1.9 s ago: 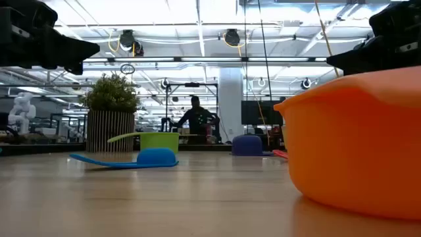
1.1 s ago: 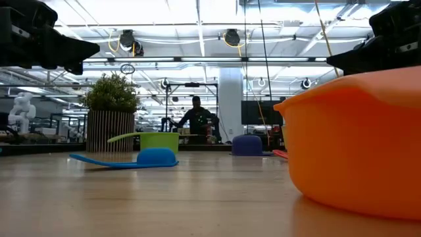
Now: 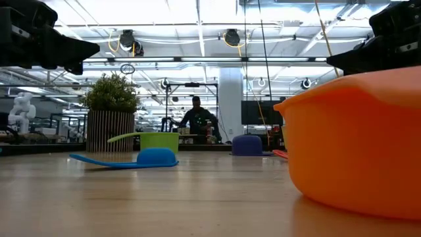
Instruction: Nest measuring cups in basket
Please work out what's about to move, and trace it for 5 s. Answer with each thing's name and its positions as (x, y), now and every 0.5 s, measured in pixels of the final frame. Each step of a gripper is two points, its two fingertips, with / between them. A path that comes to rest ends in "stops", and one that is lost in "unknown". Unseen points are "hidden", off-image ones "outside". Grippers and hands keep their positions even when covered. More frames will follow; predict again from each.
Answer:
robot's left gripper: (99, 49)/(98, 48) (99, 49)/(98, 48) (99, 49)/(98, 48) (99, 49)/(98, 48) (99, 49)/(98, 48) (102, 34)/(101, 32) (130, 0)/outside outside (153, 0)/outside (131, 25)/(132, 24) (128, 28)/(129, 26)
robot's right gripper: (328, 68)/(328, 68) (328, 68)/(328, 68) (328, 68)/(328, 68) (328, 68)/(328, 68) (328, 68)/(328, 68) (328, 68)/(328, 68) (328, 68)/(328, 68) (327, 57)/(327, 57) (330, 10)/(330, 10) outside outside

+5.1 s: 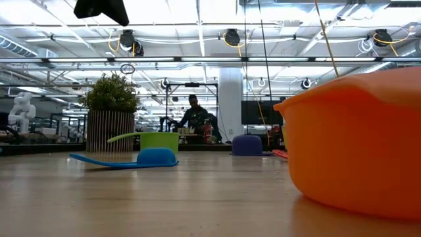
green measuring cup: (153, 141) (153, 141) (153, 141) (153, 141) (153, 141) (153, 141) (153, 141) (153, 141) (155, 141) (155, 141) (160, 132)
robot's left gripper: (128, 27)/(128, 26) (125, 24)/(126, 22) (125, 22)/(126, 21) (126, 26)/(128, 24) (124, 60)/(126, 58) (108, 110)/(119, 99) (118, 136)/(129, 122) (112, 150)/(120, 135) (121, 151)/(131, 133) (125, 157)/(132, 141) (148, 138)/(149, 137)

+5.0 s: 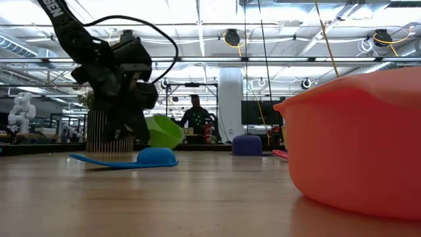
green measuring cup: (160, 132) (178, 72) (207, 3) hidden hidden hidden hidden hidden hidden hidden hidden
robot's left gripper: (148, 138)/(149, 137) (175, 56)/(175, 55) outside outside outside outside outside outside outside outside outside

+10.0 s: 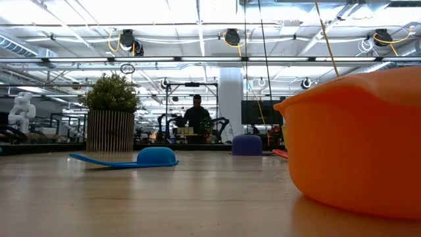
green measuring cup: hidden (385, 8) (381, 51) (377, 95) (374, 112) (371, 112) (369, 112) (369, 112) (369, 112) (370, 112) (374, 113)
robot's left gripper: outside outside outside outside (340, 123)/outside (327, 154)/outside (338, 142)/(419, 4) (355, 113)/(400, 34) (347, 130)/(417, 11) (350, 125)/(419, 11) (418, 107)/outside

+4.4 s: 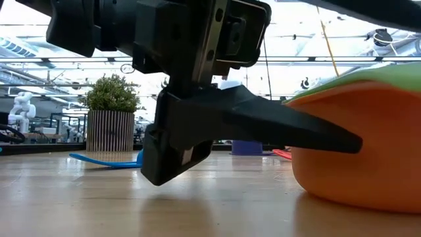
green measuring cup: (370, 112) (373, 113) (377, 114) (372, 92) (271, 78) (225, 87) (191, 115) (189, 125) (195, 130) (201, 135) (207, 137)
orange measuring cup: (363, 144) (365, 139) (367, 134) (364, 112) (272, 93) (227, 97) (194, 126) (192, 135) (199, 138) (207, 141) (210, 142)
robot's left gripper: (351, 124)/(420, 7) (414, 111)/outside (420, 78)/outside (369, 55)/(371, 50) (234, 59)/(234, 57) (202, 85)/(202, 84) (167, 114)/(166, 111) (174, 103)/(174, 100) (183, 126)/(184, 121) (175, 150)/(182, 135) (164, 139)/(173, 125)
robot's right gripper: outside outside outside outside outside outside (281, 1)/(294, 28) (273, 30)/(284, 58) (281, 28)/(285, 56) (281, 29)/(286, 56) (274, 78)/(288, 101)

